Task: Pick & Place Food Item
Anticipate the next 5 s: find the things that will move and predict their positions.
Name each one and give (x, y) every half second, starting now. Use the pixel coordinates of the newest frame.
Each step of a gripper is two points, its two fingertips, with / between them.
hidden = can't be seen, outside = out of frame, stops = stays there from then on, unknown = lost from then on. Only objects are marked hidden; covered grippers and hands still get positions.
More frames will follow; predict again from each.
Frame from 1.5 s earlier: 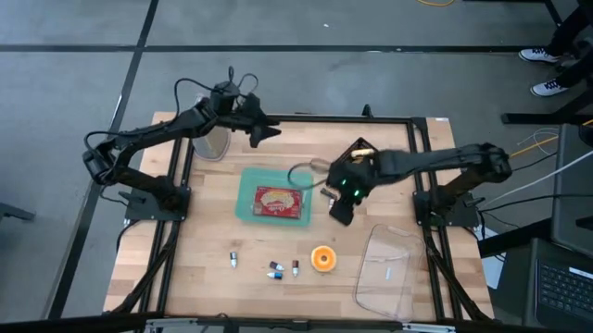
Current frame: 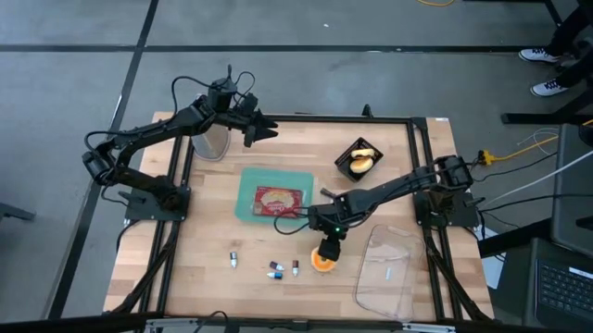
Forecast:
orange toy donut: (323, 259) (320, 247) (317, 236) (322, 206) (333, 173) hidden (352, 161) (352, 162) hidden hidden (349, 166)
robot's right gripper: (326, 254)/(329, 247) (329, 253)/(330, 249) (325, 244)/(325, 244) (330, 204)/(330, 204) (347, 163)/(347, 163) (355, 159)/(355, 159) (359, 158)/(359, 158) (357, 160)/(357, 160) (354, 165)/(356, 164) (348, 163)/(358, 158) (347, 147)/(358, 143)

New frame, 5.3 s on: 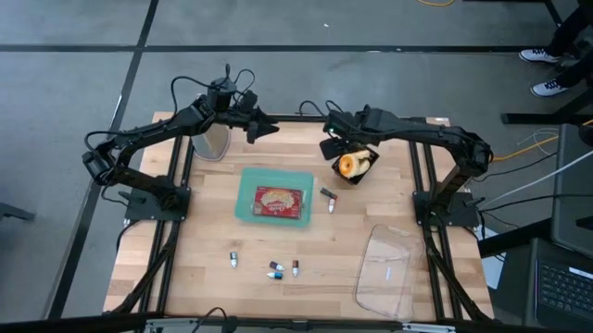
orange toy donut: (349, 166) (349, 166) hidden hidden hidden (349, 154) (349, 154) hidden hidden hidden hidden
robot's left gripper: (278, 123)/(280, 129) (277, 120)/(280, 127) (277, 121)/(280, 127) (277, 122)/(279, 128) (276, 122)/(279, 128) (276, 121)/(279, 127) (276, 121)/(279, 127) (278, 117)/(280, 124) (278, 124)/(281, 131) (278, 115)/(281, 123) (272, 99)/(276, 105)
robot's right gripper: (337, 147)/(349, 143) (338, 168)/(348, 163) (346, 180)/(353, 177) (354, 168)/(358, 167) (340, 169)/(347, 167) (351, 142)/(358, 138) (349, 143)/(358, 138) (333, 158)/(341, 154) (322, 175)/(329, 169) (327, 183)/(333, 175) (324, 190)/(329, 183)

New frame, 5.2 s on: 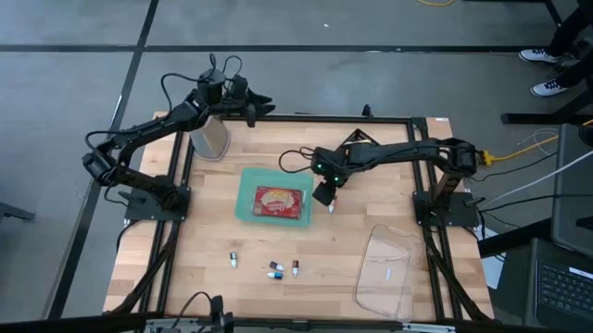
dark lipstick tube: hidden hidden hidden hidden hidden hidden hidden hidden (388, 275) (377, 275) (375, 279)
robot's right gripper: (322, 193)/(327, 186) (321, 196)/(326, 189) (323, 196)/(327, 190) (324, 195)/(328, 191) (324, 192)/(324, 192) (319, 180)/(319, 180) (344, 174)/(344, 173) (389, 241)/(390, 241) (385, 272)/(391, 270) (358, 239)/(371, 237) (332, 191)/(341, 193)

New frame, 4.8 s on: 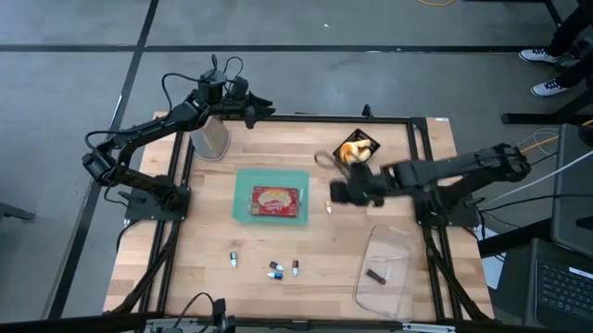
dark lipstick tube: (376, 277) (372, 282) (370, 287) (368, 292) (365, 297) stops
small orange bottle with white cap: (328, 206) (328, 206) (328, 206) (328, 206) (328, 206) (320, 198) (316, 168) (332, 191) (380, 256) (391, 276) (393, 284)
robot's left gripper: (273, 104)/(276, 110) (273, 104)/(276, 111) (273, 105)/(276, 111) (273, 105)/(276, 111) (273, 105)/(276, 111) (273, 105)/(276, 111) (273, 105)/(276, 111) (273, 105)/(276, 111) (273, 106)/(276, 112) (274, 114)/(277, 121) (278, 117)/(282, 123)
robot's right gripper: (333, 199)/(343, 200) (330, 202)/(338, 202) (324, 203)/(333, 203) (323, 204)/(332, 203) (325, 204)/(331, 204) (317, 194)/(320, 194) (313, 165)/(315, 165) (328, 186)/(330, 187) (376, 258)/(378, 256) (389, 272)/(392, 270) (394, 247)/(404, 234)

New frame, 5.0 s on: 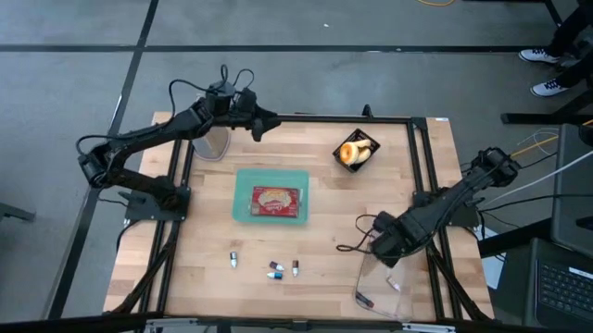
dark lipstick tube: (364, 300) (376, 266) (385, 244) (390, 233) stops
small orange bottle with white cap: (393, 284) (395, 271) stops
small green bottle with white cap: (233, 259) (233, 259) (233, 259) (233, 259) hidden hidden (233, 259) (233, 259) hidden (321, 177) (362, 180)
clear plastic tray: (389, 272) (391, 257) stops
robot's left gripper: (278, 117)/(282, 123) (264, 124)/(274, 130) (252, 189)/(265, 193) (243, 254)/(258, 254) (231, 261)/(245, 261) (228, 258)/(242, 258) (230, 259)/(242, 259) (238, 258)/(242, 258) (284, 221)/(287, 220) (320, 168)/(322, 169) (364, 179)/(365, 182)
robot's right gripper: (394, 247)/(404, 234) (389, 213)/(396, 206) (386, 201)/(390, 191) (386, 189)/(390, 178) (388, 182)/(392, 171) (387, 179)/(391, 169) (385, 175)/(390, 165) (384, 170)/(390, 161) (384, 170)/(389, 160) (381, 162)/(386, 153) (382, 157)/(388, 148)

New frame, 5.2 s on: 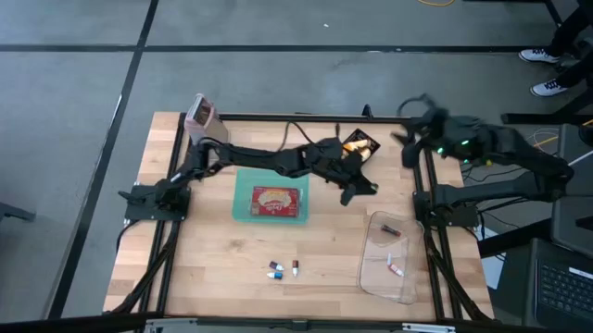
small green bottle with white cap: (375, 188) (387, 201) (386, 225) (379, 236) (372, 244) stops
robot's left gripper: (377, 190)/(377, 193) (389, 205)/(389, 207) (390, 225)/(390, 227) (390, 225)/(388, 231) (404, 179)/(401, 184) (338, 124)/(341, 134) (278, 173)/(287, 185) (278, 246)/(279, 262) (276, 248)/(274, 263) (281, 253)/(279, 267) (278, 260)/(276, 274)
robot's right gripper: (392, 134)/(400, 125) (448, 86)/(456, 78) (450, 86)/(459, 77) (450, 87)/(458, 78) (449, 89)/(457, 79) (447, 91)/(456, 80) (447, 92)/(455, 80) (442, 95)/(450, 83) stops

